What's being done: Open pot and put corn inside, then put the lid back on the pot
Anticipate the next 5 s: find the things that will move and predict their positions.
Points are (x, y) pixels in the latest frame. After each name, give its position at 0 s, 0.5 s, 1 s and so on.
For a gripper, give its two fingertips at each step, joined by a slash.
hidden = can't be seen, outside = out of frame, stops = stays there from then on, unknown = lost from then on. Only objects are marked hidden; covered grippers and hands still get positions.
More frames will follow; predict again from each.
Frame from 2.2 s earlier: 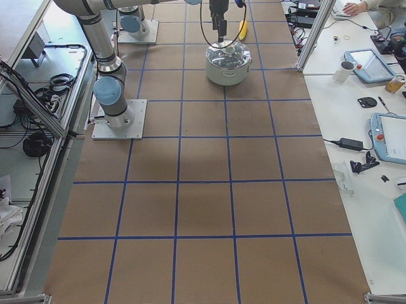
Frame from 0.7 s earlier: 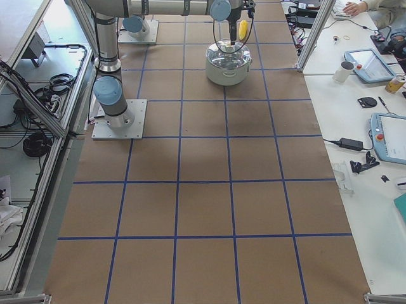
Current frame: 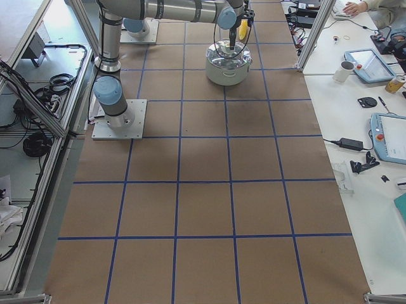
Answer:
glass pot lid: (228, 54) (229, 53) (230, 52) (231, 52) (233, 56) (234, 64) (234, 71) stops
yellow corn cob: (243, 29) (243, 29) (243, 29) (243, 29) (243, 29) hidden hidden hidden (233, 49) (233, 52) (233, 56)
robot's left gripper: (229, 18)/(242, 20) (235, 26)/(247, 27) (237, 28)/(249, 29) (237, 30)/(249, 31) (241, 28)/(247, 29) (244, 18)/(251, 17) (247, 27)/(252, 26) (242, 39)/(247, 38) (236, 48)/(241, 47) (232, 53)/(238, 53) (230, 53)/(240, 52)
robot's right gripper: (233, 40)/(232, 51) (231, 43)/(230, 53) (230, 46)/(230, 54) (234, 42)/(234, 47) (236, 46)/(237, 53) (237, 59)/(238, 66) (236, 64)/(238, 71) stops

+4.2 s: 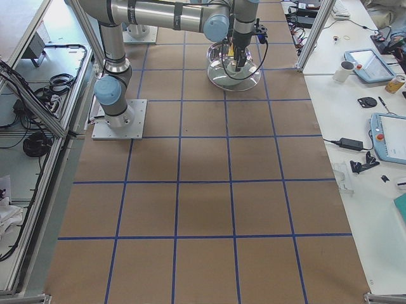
glass pot lid: (234, 74) (234, 73) (234, 72) (233, 71) (233, 63) (233, 57) (233, 51) (233, 47) (231, 49) stops
yellow corn cob: (233, 49) (233, 54) (233, 58) (232, 61) stops
robot's left gripper: (234, 50)/(240, 49) (230, 55)/(238, 54) (227, 51)/(242, 49) (228, 47)/(242, 47) (236, 25)/(246, 27) outside/(241, 4) outside outside outside stops
robot's right gripper: (236, 64)/(238, 71) (236, 64)/(238, 71) (236, 64)/(238, 71) (236, 61)/(237, 68) (236, 55)/(237, 62) (237, 44)/(238, 50) (235, 38)/(236, 44) (234, 41)/(234, 47) (234, 43)/(234, 49) (233, 45)/(233, 51) (232, 45)/(232, 51)

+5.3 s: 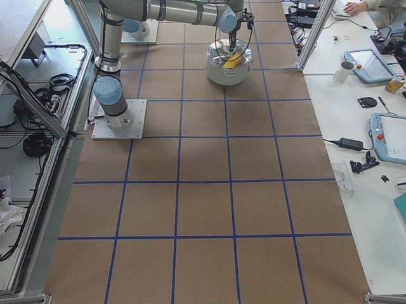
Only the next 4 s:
robot's right gripper: (231, 46)/(232, 52) (230, 47)/(231, 52) (231, 46)/(231, 53) (232, 40)/(233, 52) (233, 36)/(235, 48) (223, 33)/(227, 45) (215, 34)/(219, 46) stops

